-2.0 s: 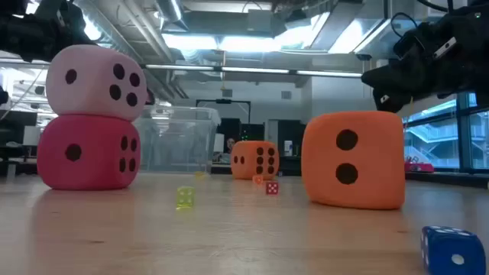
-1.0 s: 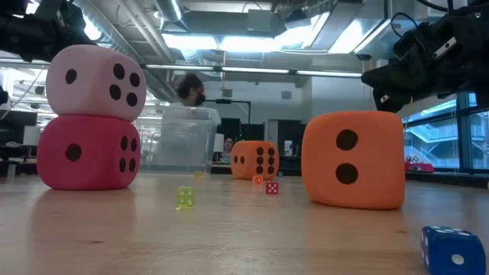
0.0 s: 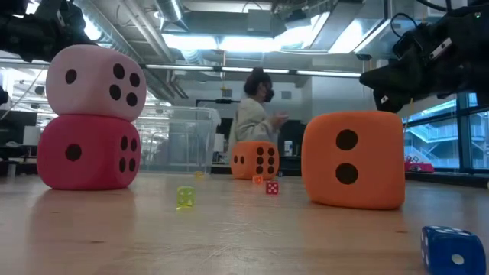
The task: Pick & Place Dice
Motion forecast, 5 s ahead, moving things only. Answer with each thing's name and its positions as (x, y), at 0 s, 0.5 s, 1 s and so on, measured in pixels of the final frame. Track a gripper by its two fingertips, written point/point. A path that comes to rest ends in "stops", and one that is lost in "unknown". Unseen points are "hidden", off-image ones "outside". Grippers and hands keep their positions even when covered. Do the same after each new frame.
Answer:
robot's left gripper: (127, 69)/(127, 69) (131, 60)/(131, 60) (132, 56)/(132, 56) outside outside outside (108, 7)/outside (121, 33)/(95, 19) (116, 46)/(82, 36) (117, 54)/(86, 49) (114, 62)/(84, 57)
robot's right gripper: (359, 78)/(358, 80) (348, 80)/(348, 83) (348, 82)/(348, 85) (350, 80)/(350, 83) (352, 86)/(352, 89) (351, 89)/(351, 92) (352, 94)/(352, 98) stops

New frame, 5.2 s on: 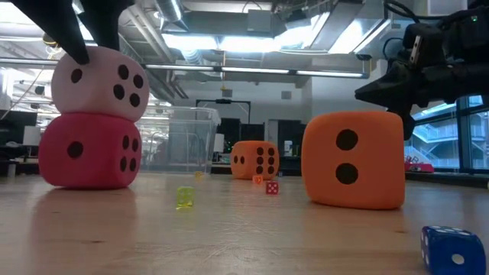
large light pink foam die: (100, 84) (103, 84) (104, 85) (100, 84) (98, 84) (95, 80) (92, 71) (129, 47) (162, 45) (181, 79) (188, 115)
large hot pink foam die: (90, 150) (91, 150) (91, 151) (90, 152) (89, 152) (82, 152) (69, 151) stops
robot's left gripper: (116, 67)/(87, 68) (108, 92)/(76, 101) (109, 98)/(82, 109) (99, 109)/(83, 115) (89, 99)/(79, 103) (98, 57)/(89, 57) (105, 42)/(102, 42) (125, 10)/(125, 10) (169, 14)/(169, 14) (190, 67)/(190, 67) (190, 97)/(190, 97)
robot's right gripper: (354, 93)/(354, 96) (359, 90)/(358, 93) (359, 90)/(358, 93) (363, 87)/(363, 91) (365, 86)/(364, 90) (365, 86)/(364, 90) (365, 86)/(364, 90) (365, 86)/(364, 90) (365, 86)/(364, 89) (361, 72)/(360, 75) (356, 70)/(355, 73)

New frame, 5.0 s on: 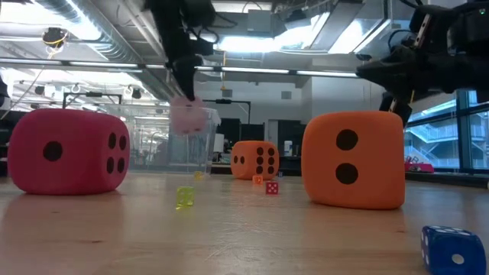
large light pink foam die: (188, 115) (190, 128) (188, 135) (190, 142) (194, 157) stops
robot's left gripper: (190, 97)/(190, 97) (192, 108)/(192, 108) (190, 115)/(190, 115) (197, 108)/(197, 109) (194, 103)/(194, 103) (203, 29)/(208, 16) outside outside outside outside outside
robot's right gripper: (356, 70)/(355, 73) (355, 67)/(355, 70) (355, 67)/(354, 71) (355, 67)/(354, 71) (355, 67)/(354, 71) (345, 64)/(344, 66) (322, 53)/(322, 54) (284, 103)/(291, 108) (267, 127)/(273, 129) (268, 138)/(281, 143) (297, 138)/(300, 137)

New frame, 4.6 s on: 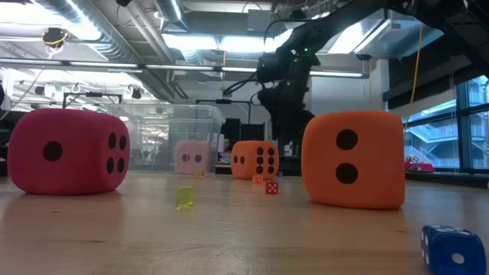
robot's left gripper: outside outside outside (239, 18)/(244, 9) (251, 54)/(255, 48) (255, 84)/(254, 83) (266, 99)/(259, 102) (262, 119)/(257, 124) (256, 103)/(243, 93) (266, 160)/(262, 155) (272, 172)/(272, 173)
robot's right gripper: (274, 139)/(285, 144) (290, 129)/(293, 129) (288, 89)/(290, 90) (312, 48)/(313, 49) (340, 23)/(342, 25) (360, 34)/(361, 37) (364, 43)/(365, 46) (364, 40)/(365, 43) (365, 40)/(366, 43) (365, 32)/(366, 36) (365, 29)/(366, 33)

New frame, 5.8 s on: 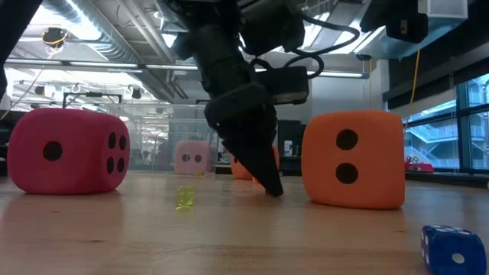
small red die: (272, 188) hidden hidden hidden hidden hidden hidden hidden (178, 170) stops
robot's left gripper: (269, 196)/(268, 199) (261, 201)/(261, 201) (278, 148)/(278, 148) (246, 65)/(246, 64) (189, 94)/(190, 93) (167, 101)/(167, 100) (163, 106)/(164, 106) (154, 111)/(159, 110) (153, 112)/(163, 108) (162, 95)/(174, 89) (164, 76)/(174, 66)
robot's right gripper: (363, 27)/(364, 31) (363, 27)/(364, 31) (362, 26)/(363, 29) (359, 25)/(360, 28) (353, 17)/(353, 21) (351, 15)/(352, 19) (347, 10)/(348, 14) (346, 9)/(347, 13) (346, 9)/(347, 13) (342, 14)/(343, 18) (336, 36)/(338, 39)

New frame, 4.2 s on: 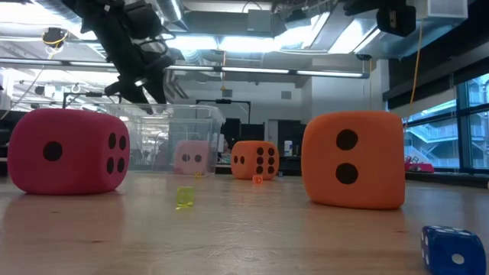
robot's left gripper: (152, 112)/(165, 107) (168, 84)/(179, 75) (161, 70)/(172, 60) (161, 65)/(172, 55) (162, 65)/(173, 54) (162, 65)/(173, 54) (162, 65)/(173, 54) (168, 59)/(179, 47) (170, 57)/(180, 45) stops
robot's right gripper: (346, 9)/(347, 13) (339, 30)/(341, 33) (348, 40)/(349, 43) (348, 56)/(349, 60) (326, 109)/(327, 112) (289, 121)/(293, 125) (277, 130)/(284, 134) (276, 136)/(286, 141) (284, 139)/(293, 145) (275, 142)/(283, 145) (283, 143)/(289, 146)

